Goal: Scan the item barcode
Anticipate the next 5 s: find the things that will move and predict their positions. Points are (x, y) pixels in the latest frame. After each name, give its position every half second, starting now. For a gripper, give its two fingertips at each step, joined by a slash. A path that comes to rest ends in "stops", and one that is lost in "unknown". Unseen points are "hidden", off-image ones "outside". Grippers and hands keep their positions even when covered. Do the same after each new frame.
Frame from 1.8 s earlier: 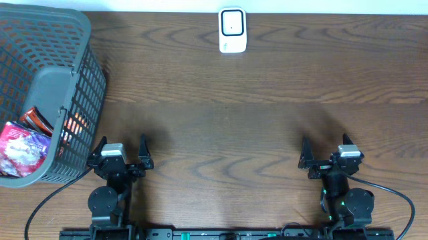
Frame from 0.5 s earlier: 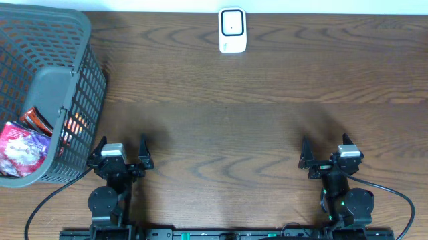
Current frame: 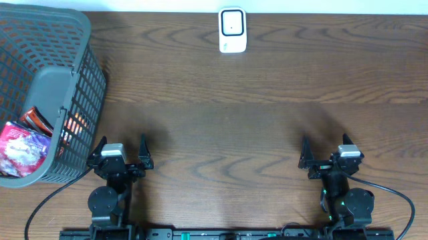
pink and purple packet: (23, 150) (23, 150) (23, 150) (23, 150) (23, 150) (23, 150) (23, 150) (23, 150) (63, 105) (103, 60) (148, 32)
left gripper: (104, 137)/(143, 135) (113, 128)/(151, 132) (86, 114)/(125, 122) (26, 54)/(56, 55) (1, 47)/(24, 47) (3, 93)/(27, 100) (15, 121)/(39, 121) (21, 133)/(43, 132) (58, 94)/(76, 95) (95, 55)/(110, 58) (138, 31)/(150, 36)

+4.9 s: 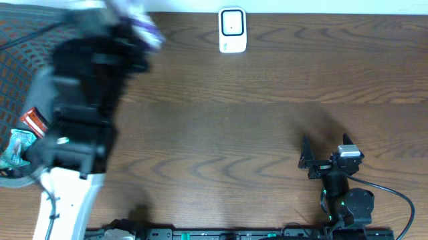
pink and purple packet: (135, 24) (201, 64) (254, 97) stops
small orange packet: hidden hidden (74, 127) (74, 127) (74, 127) (74, 127) (75, 130) hidden hidden (196, 47) (206, 75)
left gripper: (124, 24)/(136, 28) (192, 61)/(203, 67) (242, 84)/(255, 93) (135, 73)/(155, 81) (32, 90)/(49, 88) (50, 117)/(63, 106) (64, 129)/(75, 120) (54, 116)/(64, 107) (116, 81)/(120, 81) (197, 41)/(195, 55) (201, 40)/(199, 58)

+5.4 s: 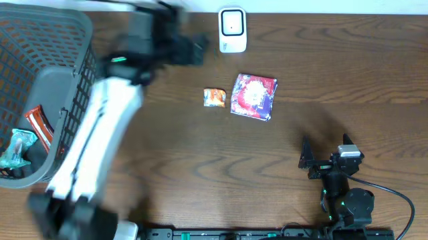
long red-orange snack bar: (42, 130) hidden (42, 130) (42, 130) (41, 116) (58, 67) (129, 36) (207, 78) (225, 118) stops
left gripper: (203, 39)/(202, 60) (60, 55)/(71, 64) (34, 118)/(50, 106) (39, 130)/(51, 121) (40, 120)/(46, 114) (57, 75)/(64, 69) (129, 44)/(135, 43) (207, 66)/(210, 76) (173, 51)/(173, 73) (63, 76)/(75, 86) (19, 121)/(39, 119)

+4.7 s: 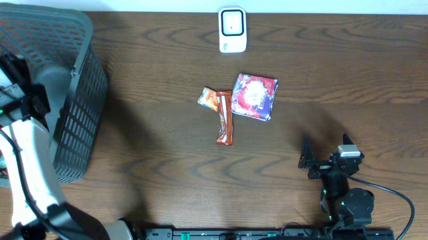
grey plastic basket: (48, 94) (48, 94) (48, 94) (49, 95) (49, 113) stops
teal packet: (17, 149) hidden hidden hidden (3, 53) (101, 21) (200, 52) (209, 78) (195, 90) stops
left gripper: (23, 110)/(44, 107) (16, 128)/(36, 127) (9, 147)/(28, 148) (13, 148)/(21, 149) (1, 61)/(9, 61) (94, 21)/(101, 21) (193, 56)/(200, 58) (202, 83)/(214, 88) (178, 83)/(196, 86) (161, 89)/(182, 92) (147, 98)/(171, 102)
right gripper: (305, 137)/(345, 134) (305, 137)/(345, 134) (305, 137)/(345, 134) (305, 137)/(345, 134) (305, 137)/(345, 134) (305, 137)/(345, 134) (305, 137)/(345, 134) (305, 137)/(345, 134) (305, 137)/(345, 134) (294, 143)/(330, 135) (281, 150)/(310, 136)

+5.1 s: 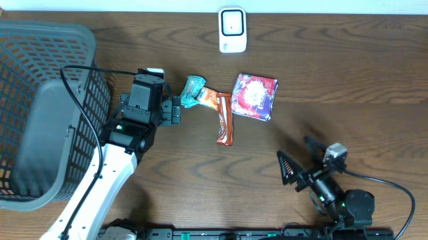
pink and purple packet: (254, 97) (254, 97) (254, 97) (254, 97) (257, 98) (303, 85) (308, 91) (266, 96) (258, 97) (273, 98) (268, 92)
right gripper: (278, 151)/(306, 137) (281, 137)/(312, 120) (277, 111)/(289, 105) (263, 96)/(271, 97) (263, 103)/(269, 100) (301, 89)/(305, 86) (299, 94)/(303, 91) (258, 100)/(263, 97) (250, 97)/(255, 94) (269, 93)/(273, 84) (266, 91)/(270, 85)

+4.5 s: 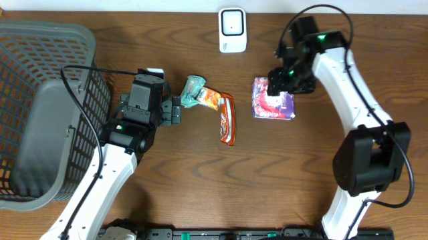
pink and purple packet: (273, 98) (268, 92) (263, 85) (261, 71) (261, 74) (248, 69) (249, 64) (279, 78) (270, 91) (264, 100) (263, 102)
right gripper: (269, 93)/(273, 84) (266, 91)/(270, 85) (263, 89)/(267, 86) (263, 78)/(267, 76) (262, 81)/(266, 78) (253, 71)/(256, 73) (257, 64)/(259, 68) (276, 78)/(280, 76) (265, 95)/(269, 91) (254, 93)/(262, 87) (251, 101)/(259, 91)

